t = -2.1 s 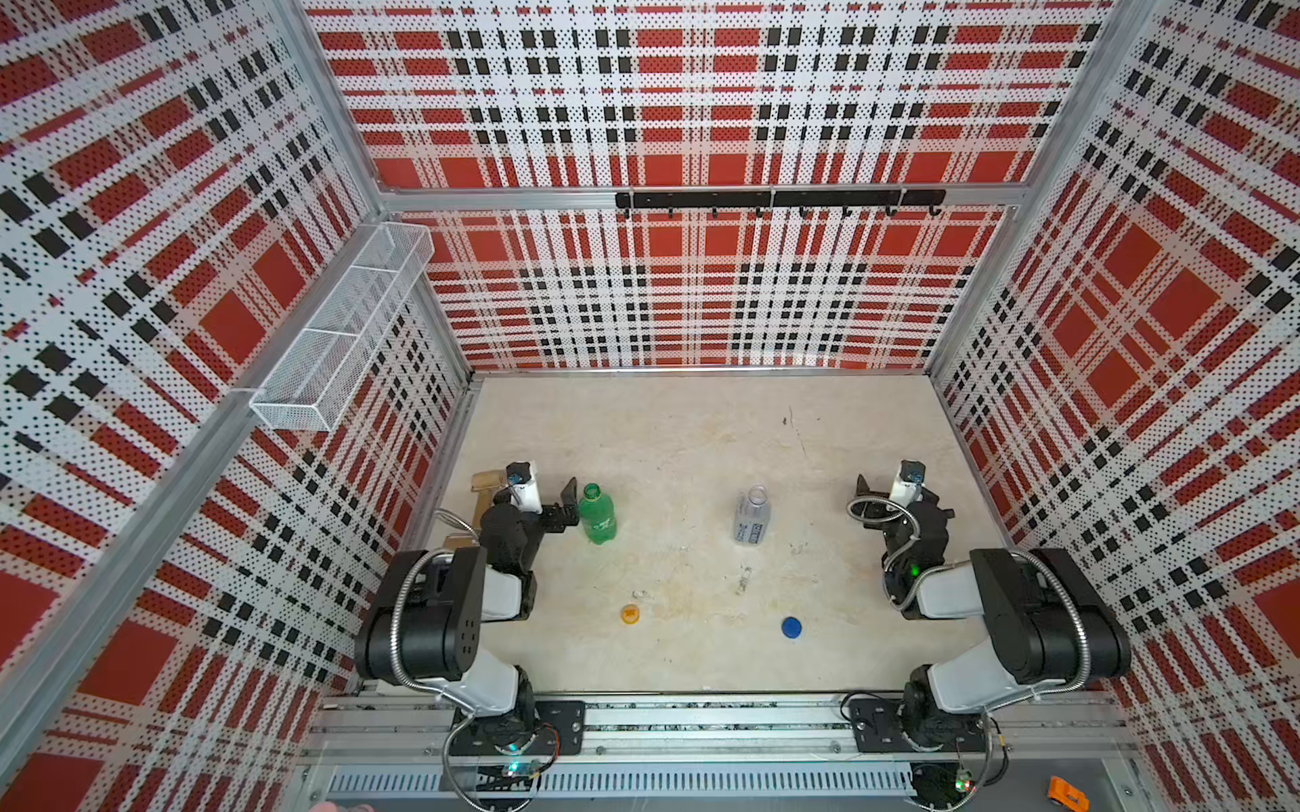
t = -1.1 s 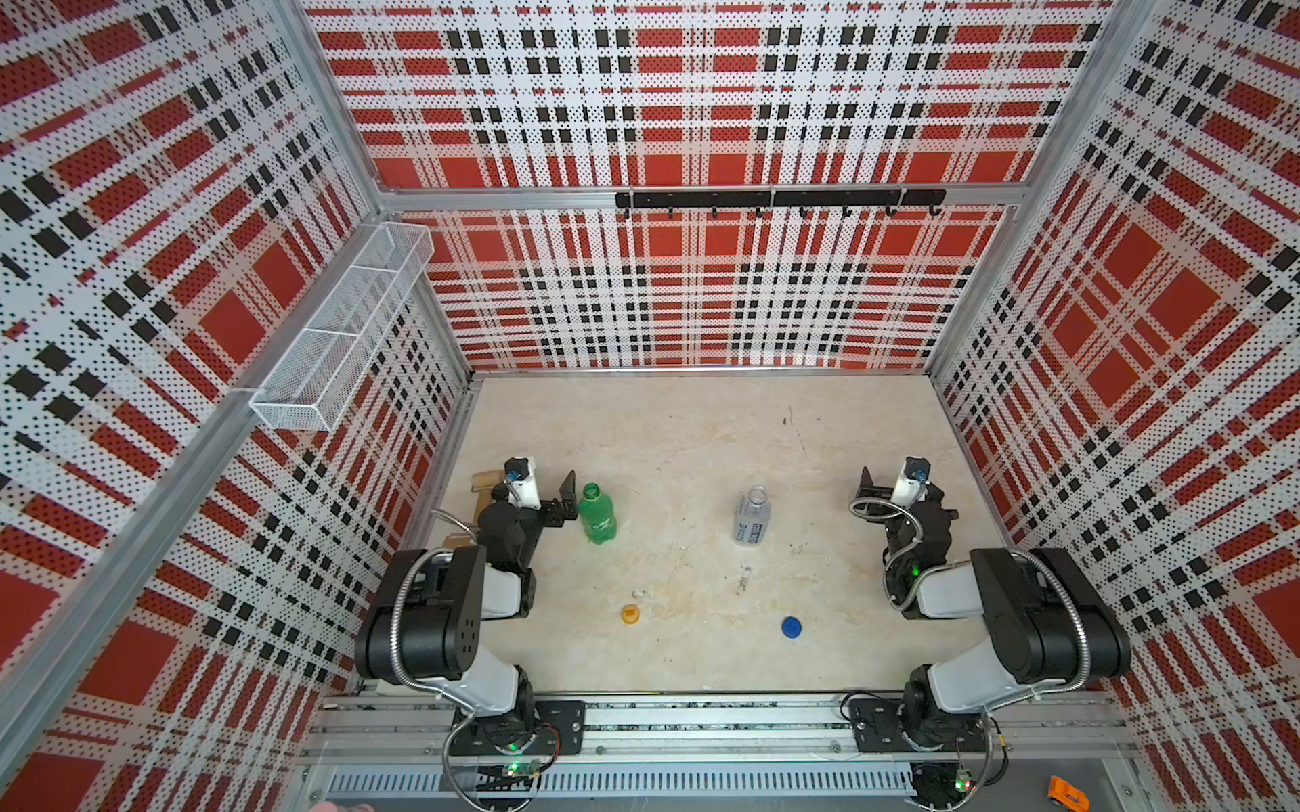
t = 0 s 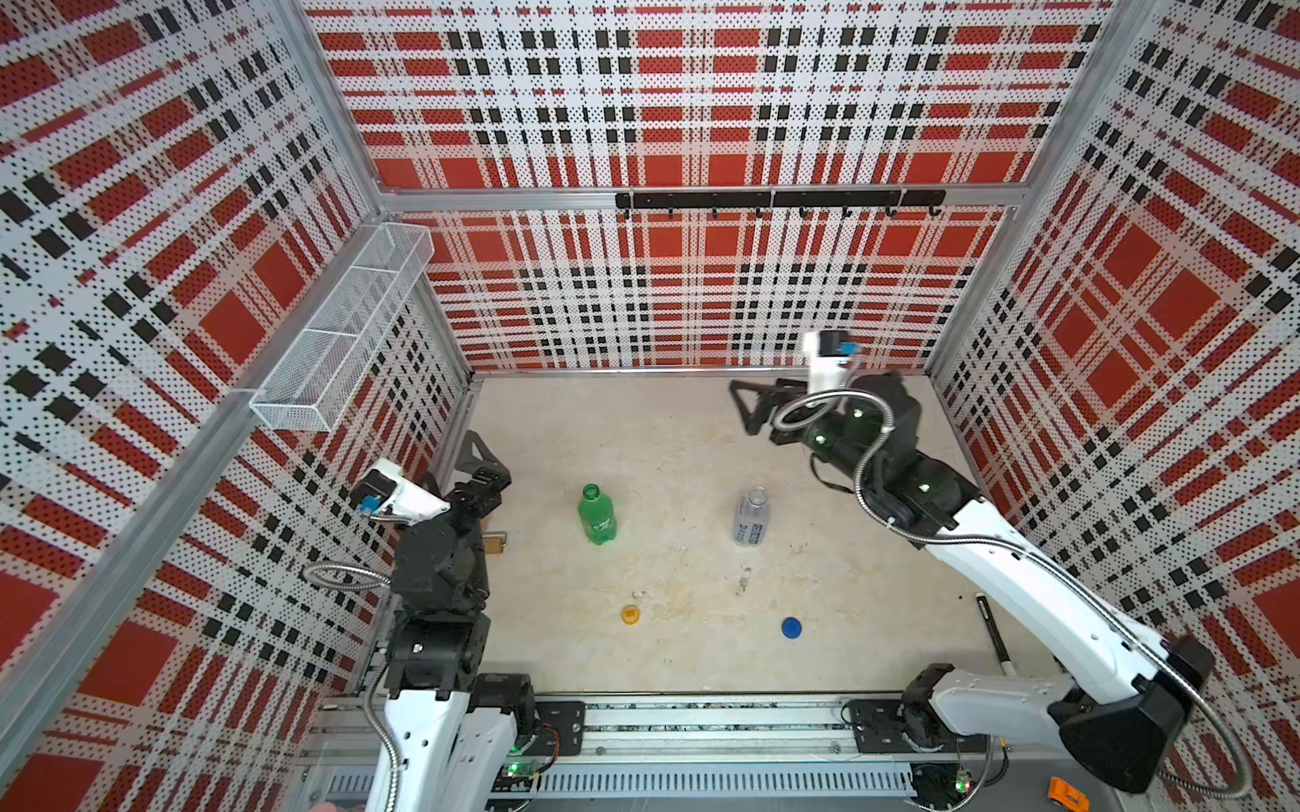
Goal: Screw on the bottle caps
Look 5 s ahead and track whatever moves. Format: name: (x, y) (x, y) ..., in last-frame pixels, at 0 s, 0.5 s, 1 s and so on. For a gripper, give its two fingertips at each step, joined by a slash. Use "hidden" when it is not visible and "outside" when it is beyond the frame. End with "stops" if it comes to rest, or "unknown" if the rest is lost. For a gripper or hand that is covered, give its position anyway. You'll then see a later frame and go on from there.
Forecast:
green plastic bottle: (597, 516) (597, 516) (597, 516) (597, 516) (597, 516) (597, 516) (599, 517) (619, 516) (668, 495) (679, 503) (660, 520)
robot's left gripper: (427, 469)/(474, 432) (416, 516)/(471, 475) (413, 520)/(470, 479) (415, 519)/(472, 479) (417, 518)/(474, 479) (419, 518)/(475, 478) (420, 517)/(477, 478) (433, 510)/(491, 476) (567, 473)/(622, 494) (632, 504)/(673, 555) (631, 503)/(672, 552)
robot's right gripper: (737, 382)/(782, 381) (601, 489)/(643, 466) (575, 487)/(608, 467) (573, 498)/(600, 478) (578, 498)/(599, 483) (579, 499)/(599, 485) (582, 497)/(596, 486) (600, 495)/(614, 485) (664, 460)/(680, 449) (669, 482)/(682, 470) (650, 497)/(662, 483)

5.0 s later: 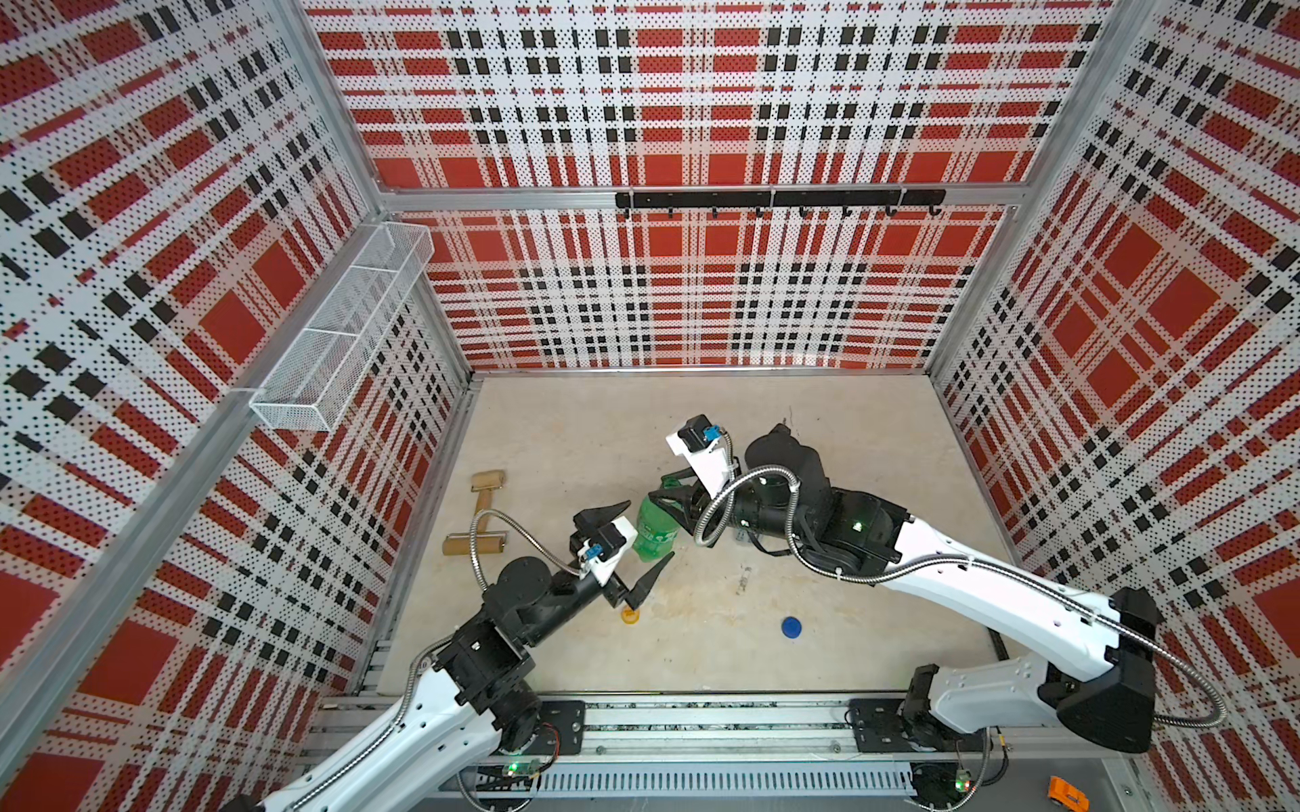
green plastic bottle: (660, 520) (652, 530) (648, 534) (649, 533) (652, 530) (650, 532) (648, 532) (638, 532) (605, 520) (567, 505) (536, 493)
robot's left gripper: (631, 503)/(672, 552) (631, 504)/(669, 547) (635, 507)/(669, 547) (635, 509)/(670, 549) (637, 511)/(671, 552) (642, 517)/(668, 549) (643, 519)/(666, 547) (639, 518)/(661, 544) (597, 498)/(627, 520) (547, 488)/(584, 500) (530, 486)/(569, 494)
robot's right gripper: (650, 497)/(662, 483) (642, 507)/(653, 493) (636, 514)/(646, 499) (637, 517)/(647, 502) (644, 511)/(654, 496) (642, 513)/(652, 497) (642, 513)/(651, 497) (631, 528)/(663, 476) (692, 469)/(731, 435) (653, 586)/(684, 557) (624, 611)/(648, 585)

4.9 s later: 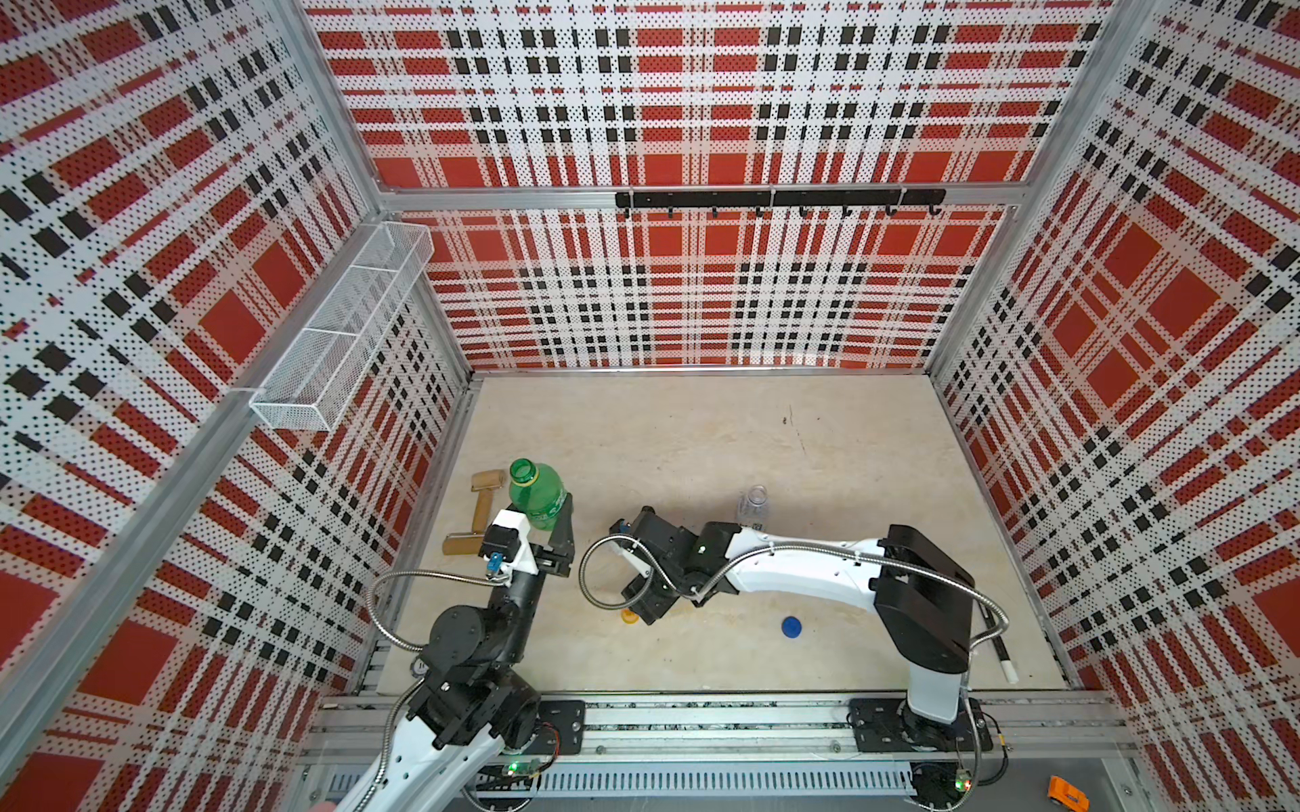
robot's right gripper: (629, 608)/(655, 581) (624, 620)/(642, 597) (622, 624)/(639, 602) (621, 618)/(635, 600) (624, 619)/(637, 602) (628, 618)/(639, 603) (661, 629)/(671, 615) (676, 638)/(691, 619) (675, 638)/(691, 617) (676, 634)/(689, 616) (682, 622)/(693, 607)

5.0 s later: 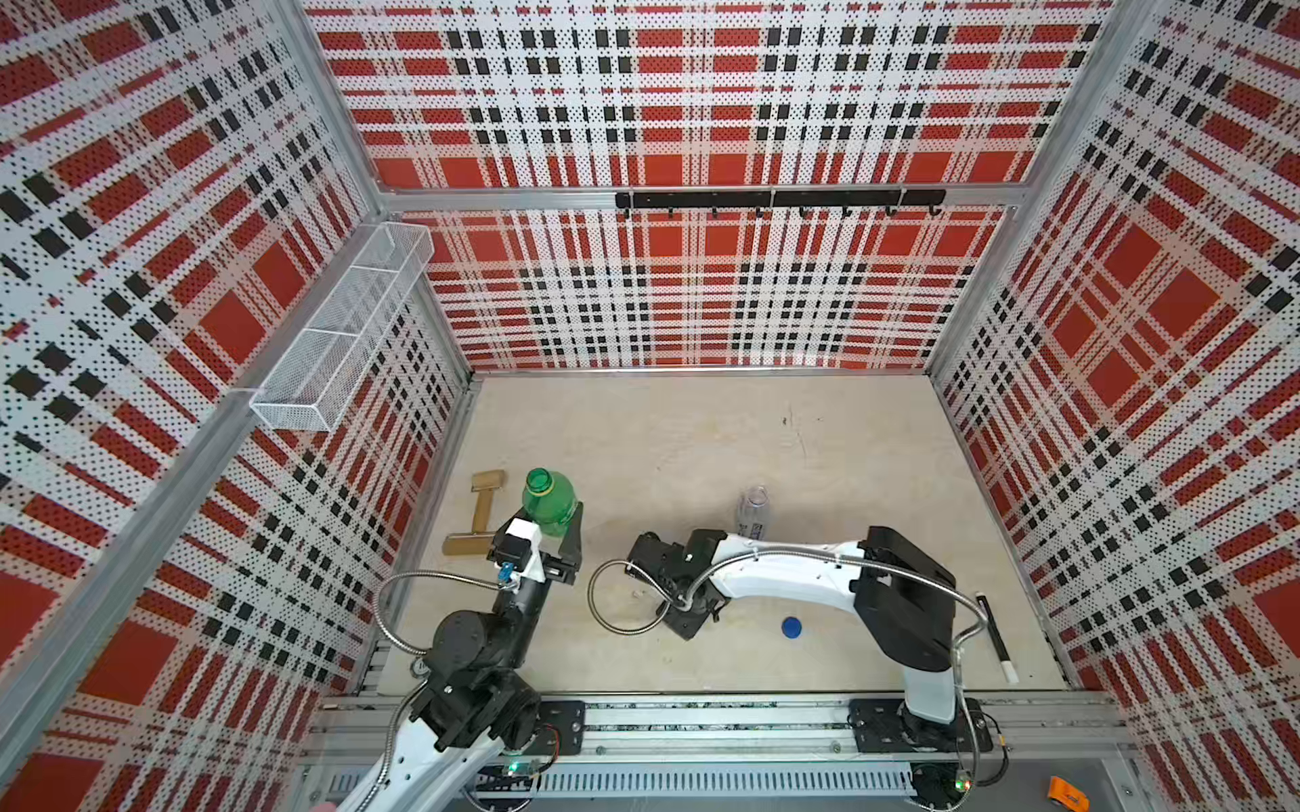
green plastic bottle: (548, 501) (597, 507) (642, 507) (676, 534) (687, 558) (692, 566) (695, 569) (696, 570) (696, 572) stops
orange bottle cap: hidden hidden hidden (762, 501) hidden hidden (730, 525) (727, 529) (725, 532) hidden hidden
robot's left gripper: (542, 491)/(582, 503) (586, 496)/(623, 517) (628, 492)/(662, 521) (668, 524)/(697, 551) (678, 543)/(706, 567) (684, 553)/(711, 579) stops
robot's right gripper: (682, 622)/(693, 607) (715, 568)/(729, 554) (748, 519)/(765, 505) (756, 517)/(773, 502) (754, 533)/(769, 518) (719, 536)/(732, 522) (722, 521)/(735, 511) (722, 525)/(736, 517) (714, 538)/(727, 528) (705, 547)/(718, 536) (711, 535)/(725, 523)

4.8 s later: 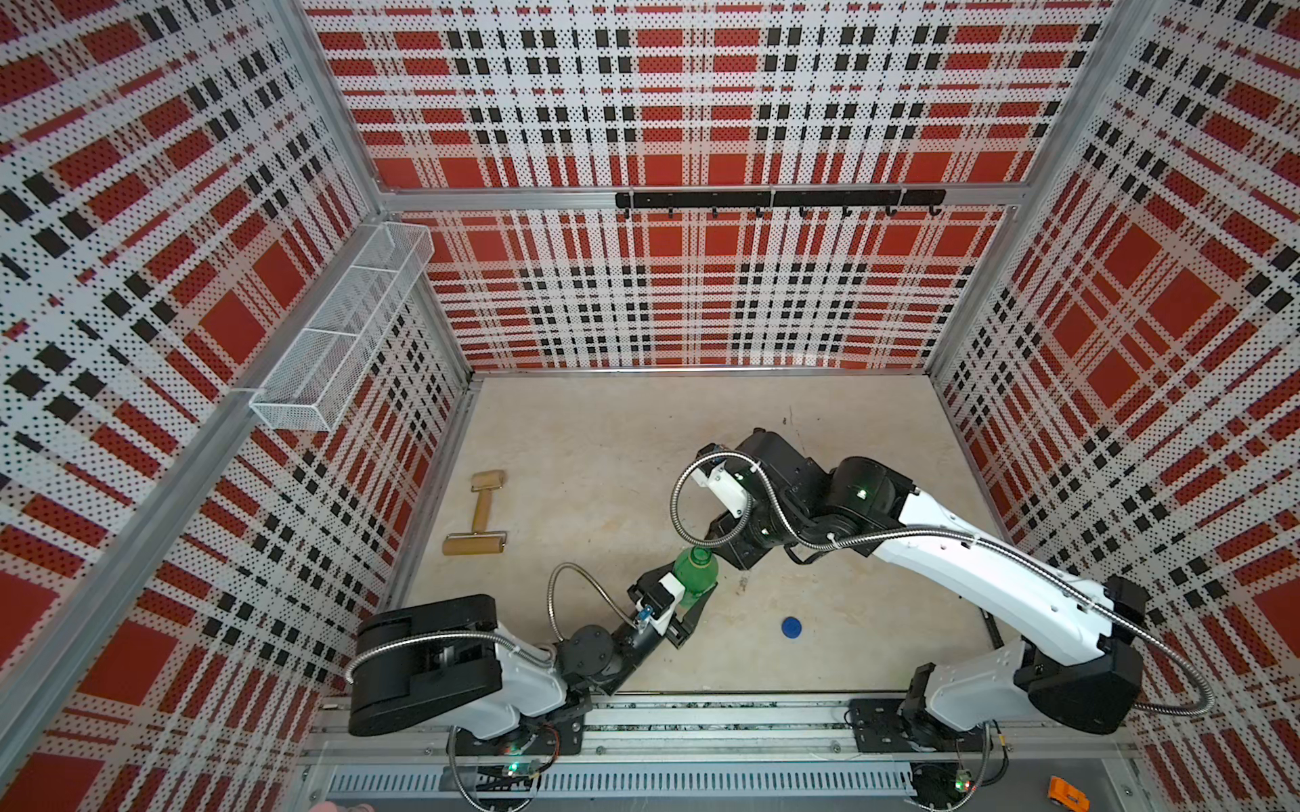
robot's right gripper: (706, 546)/(719, 535) (714, 540)/(728, 528) (706, 558)/(719, 544) (710, 565)/(724, 551) (710, 568)/(724, 553) (709, 573)/(724, 556) (707, 574)/(722, 558) (701, 579)/(722, 556) (692, 565)/(725, 532) (728, 537)/(770, 505) (716, 545)/(756, 514)

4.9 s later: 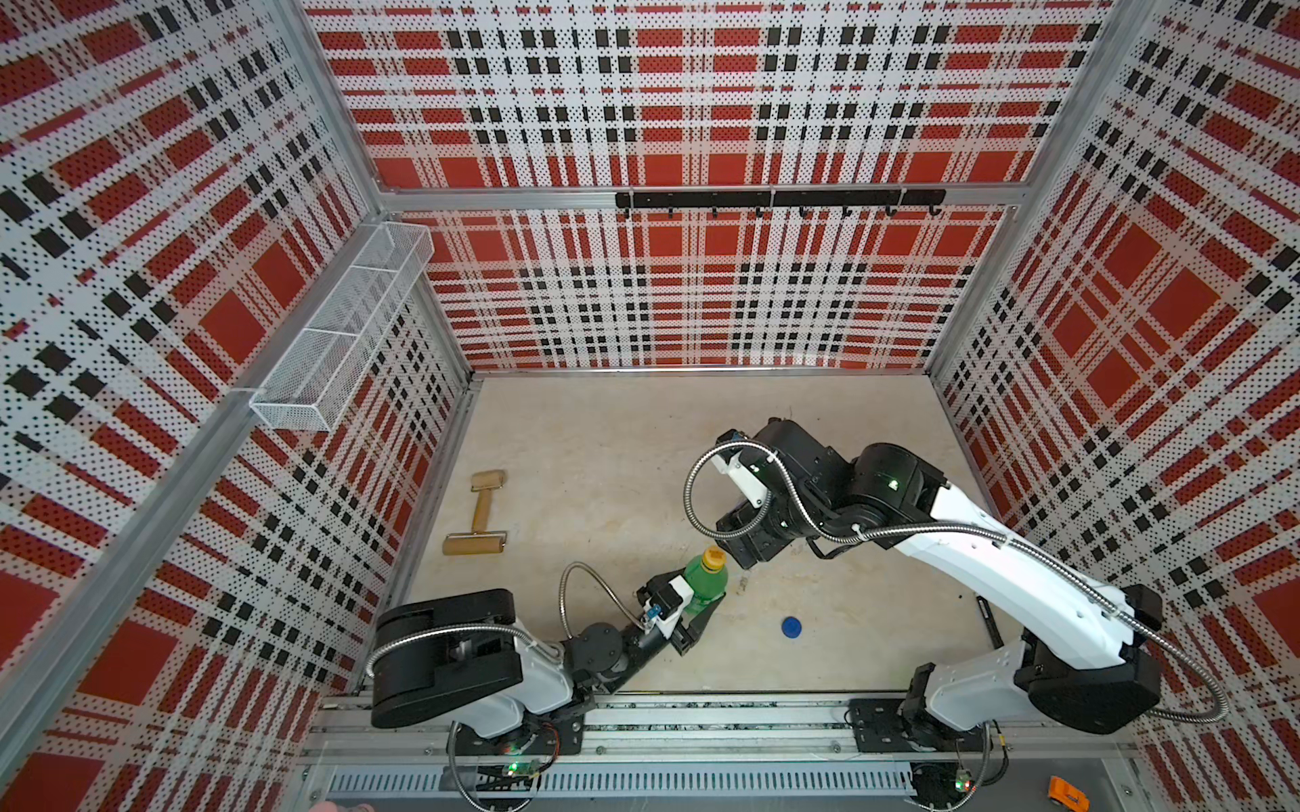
robot's left gripper: (698, 564)/(723, 592) (698, 564)/(723, 592) (698, 565)/(723, 593) (699, 565)/(723, 593) (698, 565)/(723, 593) (699, 565)/(724, 594) (697, 563)/(723, 592) (703, 576)/(725, 611) (710, 586)/(729, 624) stops
robot's right gripper: (718, 541)/(758, 510) (710, 552)/(749, 521) (709, 552)/(748, 520) (710, 550)/(748, 519) (708, 551)/(746, 519) (711, 551)/(749, 517) (709, 548)/(748, 514) (731, 572)/(764, 513) (731, 582)/(758, 516) (728, 590)/(751, 524) (722, 589)/(746, 524)

